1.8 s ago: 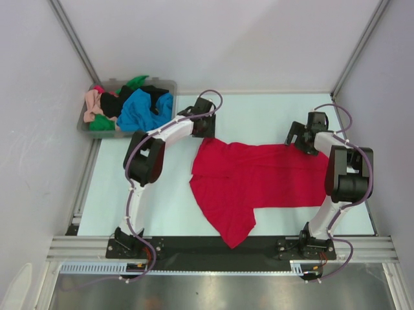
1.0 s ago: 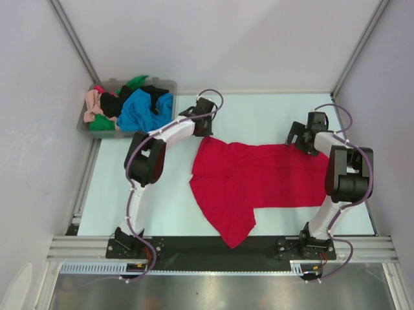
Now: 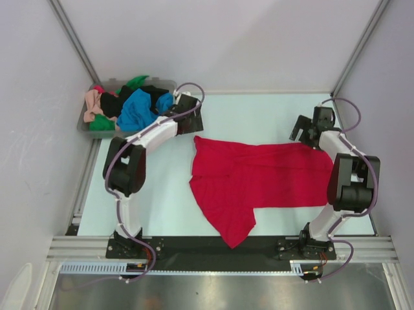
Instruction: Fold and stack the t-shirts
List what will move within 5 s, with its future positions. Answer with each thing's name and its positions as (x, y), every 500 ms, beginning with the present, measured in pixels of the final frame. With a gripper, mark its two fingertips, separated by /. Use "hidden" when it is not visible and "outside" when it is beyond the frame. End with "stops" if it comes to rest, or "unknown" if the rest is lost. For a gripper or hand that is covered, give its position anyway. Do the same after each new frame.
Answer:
red t-shirt: (254, 180) (254, 180) (253, 180) (247, 175) (246, 174) (246, 174) (246, 174) (245, 172) (243, 167) (242, 163) (242, 163)
robot's left gripper: (184, 130)/(199, 128) (217, 134)/(232, 133) (205, 149)/(219, 145) (194, 144)/(207, 140) (192, 135)/(207, 132) (197, 138)/(211, 133) (198, 141)/(212, 135) (201, 134)/(215, 128) (202, 127)/(215, 121) (200, 122)/(213, 115) (200, 122)/(214, 116)
robot's right gripper: (293, 139)/(313, 146) (309, 139)/(327, 149) (300, 143)/(318, 151) (294, 140)/(312, 148) (289, 117)/(308, 123) (291, 137)/(309, 145) (291, 139)/(309, 147) (290, 129)/(308, 137) (289, 122)/(306, 129) (291, 118)/(308, 126) (303, 131)/(320, 138)

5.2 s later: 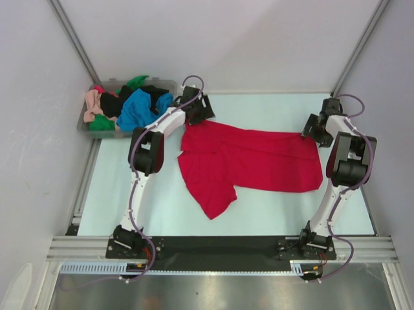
red t-shirt: (242, 163) (242, 161) (242, 156) (243, 150) stops
robot's left gripper: (200, 122)/(214, 117) (200, 122)/(214, 117) (201, 118)/(214, 112) (198, 113)/(212, 108) (190, 91)/(208, 87) (192, 191)/(206, 181) (205, 207)/(215, 196) (208, 208)/(215, 200) (212, 206)/(214, 204) stops
robot's right gripper: (304, 140)/(319, 146) (300, 139)/(314, 143) (300, 126)/(313, 129) (300, 118)/(314, 121) (315, 96)/(337, 106) (320, 158)/(333, 175) (319, 162)/(330, 178) (320, 162)/(331, 178) (321, 163)/(331, 178) (321, 166)/(329, 178) (317, 162)/(320, 180)

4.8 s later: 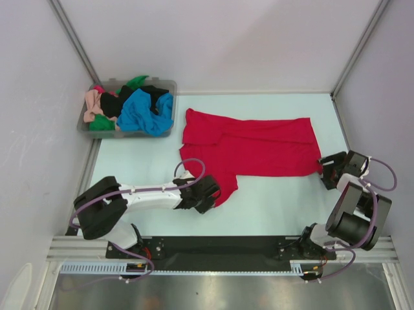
red t-shirt: (243, 150) (243, 150) (243, 150) (243, 150) (243, 150) (244, 150) (246, 145) (247, 140) (250, 136) stops
robot's left gripper: (213, 205)/(213, 205) (213, 203)/(213, 203) (213, 203)/(213, 203) (213, 204)/(213, 204) (213, 204)/(213, 204) (212, 203)/(212, 203) (213, 177)/(213, 177) (206, 151)/(206, 151) (216, 130)/(216, 130) (212, 123)/(212, 123) (203, 126)/(203, 126)
robot's right gripper: (317, 161)/(323, 178) (321, 160)/(321, 177) (322, 159)/(321, 174) (318, 157)/(318, 176) (323, 163)/(324, 172) (324, 171)/(324, 171) (328, 165)/(328, 165) (326, 149)/(326, 149) (327, 141)/(327, 141) (324, 139)/(324, 139) (325, 138)/(325, 138)

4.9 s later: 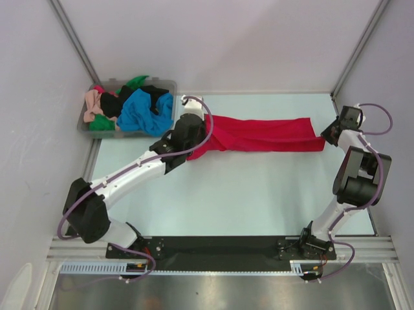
robot's left gripper: (203, 125)/(203, 125) (200, 131)/(200, 131) (195, 128)/(195, 128) (197, 140)/(197, 140) (201, 137)/(201, 137) (198, 120)/(198, 120) (197, 114)/(197, 114) (201, 112)/(201, 112) (208, 102)/(208, 102) (211, 107)/(211, 107) (207, 108)/(207, 108)
robot's right gripper: (325, 137)/(325, 137) (326, 138)/(326, 138) (327, 135)/(327, 135) (326, 137)/(326, 137) (320, 134)/(320, 134) (317, 134)/(317, 134) (317, 132)/(317, 132) (315, 132)/(315, 132) (315, 132)/(315, 132) (315, 133)/(315, 133) (306, 124)/(323, 135)

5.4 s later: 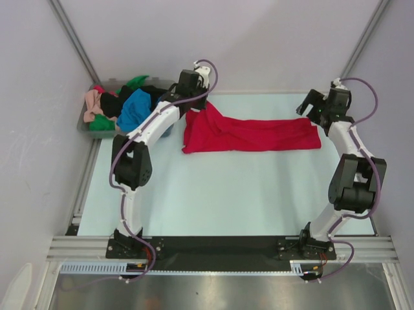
robot's left gripper: (206, 103)/(206, 103) (209, 106)/(209, 106) (206, 118)/(206, 118) (202, 124)/(202, 124) (189, 135)/(207, 132) (211, 120)/(229, 109) (210, 141)/(224, 126) (205, 147)/(216, 132) (204, 147)/(216, 133) (199, 145)/(214, 132) (196, 139)/(210, 125)
robot's right gripper: (298, 110)/(316, 119) (265, 124)/(282, 129) (224, 130)/(238, 124) (223, 128)/(235, 123) (229, 127)/(244, 123) (271, 115)/(289, 115) (279, 128)/(296, 125) (306, 127)/(326, 131) (308, 144)/(322, 151) (313, 143)/(320, 147) (314, 144)/(320, 147)

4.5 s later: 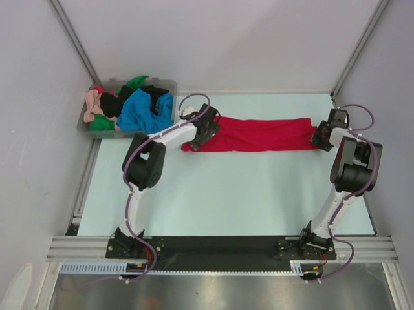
red t-shirt: (248, 134) (248, 134) (247, 134) (248, 134) (250, 136) (248, 138) (247, 148) (245, 160) (243, 163) stops
robot's left gripper: (199, 145)/(214, 133) (197, 136)/(211, 123) (186, 152)/(198, 138) (185, 151)/(191, 145) (191, 134)/(191, 134) (201, 114)/(201, 114) (213, 103)/(213, 103) (220, 104)/(220, 104) (203, 104)/(219, 99) (199, 157)/(213, 150) (219, 214)/(233, 206)
robot's right gripper: (312, 143)/(320, 147) (314, 144)/(320, 147) (314, 144)/(319, 147) (317, 146)/(317, 146) (314, 163)/(314, 163) (288, 181)/(288, 181) (259, 214)/(259, 214) (244, 219)/(244, 219) (228, 191)/(249, 194) (268, 159)/(285, 167) (263, 185)/(277, 191)

